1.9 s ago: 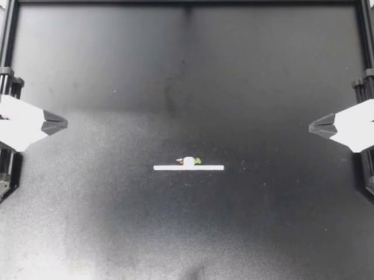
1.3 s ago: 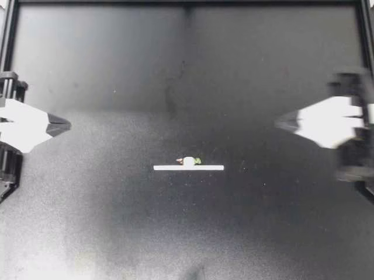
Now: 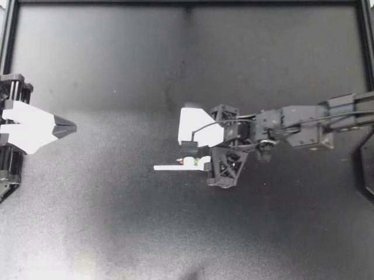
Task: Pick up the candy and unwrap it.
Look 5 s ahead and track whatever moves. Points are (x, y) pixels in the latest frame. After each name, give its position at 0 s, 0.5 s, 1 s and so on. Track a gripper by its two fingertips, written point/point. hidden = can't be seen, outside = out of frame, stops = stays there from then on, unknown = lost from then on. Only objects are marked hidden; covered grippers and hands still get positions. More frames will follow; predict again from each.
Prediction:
wrapped candy: (189, 161) (189, 161) (187, 158) (186, 154) (185, 145) (177, 139) (174, 139) (176, 140) (180, 139) (186, 145) (191, 149)
robot's left gripper: (67, 126)/(67, 129) (67, 127)/(67, 130) (67, 127)/(67, 130) (81, 132)/(81, 135) (108, 121)/(108, 155) (146, 124)/(145, 157) (155, 123)/(154, 156) (157, 132)/(157, 147) (159, 136)/(159, 138) (157, 137)/(157, 138) (153, 135)/(153, 137)
robot's right gripper: (199, 167)/(201, 139) (200, 168)/(202, 145) (201, 163)/(202, 152) (201, 152)/(201, 152) (200, 142)/(200, 142) (192, 137)/(192, 136) (190, 138)/(190, 138) (192, 138)/(192, 138) (196, 140)/(196, 140) (207, 140)/(207, 140) (212, 141)/(212, 141)

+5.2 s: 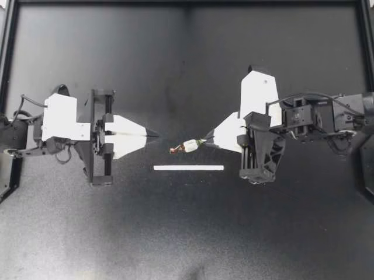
wrapped candy: (189, 146) (183, 144) (180, 142) (179, 138) (180, 136) (179, 135) (179, 136) (179, 137) (177, 137) (176, 145) (176, 143)
robot's left gripper: (153, 136)/(153, 137) (154, 121)/(155, 156) (159, 124)/(159, 157) (159, 140)/(159, 140) (154, 136)/(154, 136) (155, 134)/(155, 134) (152, 132)/(152, 132) (161, 131)/(161, 131) (153, 134)/(153, 134) (152, 141)/(152, 141) (153, 140)/(153, 140)
robot's right gripper: (210, 139)/(210, 139) (205, 137)/(205, 137) (199, 136)/(199, 136) (198, 136)/(198, 136) (206, 136)/(206, 136) (205, 134)/(205, 134) (206, 134)/(206, 134) (195, 137)/(195, 137) (200, 143)/(201, 132) (192, 151)/(194, 115) (180, 155)/(182, 124)

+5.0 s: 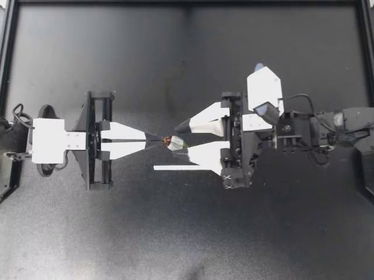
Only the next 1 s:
wrapped candy: (176, 143) (174, 149) (173, 152)
robot's right gripper: (180, 155)/(182, 124) (180, 143)/(181, 137) (181, 143)/(181, 142)

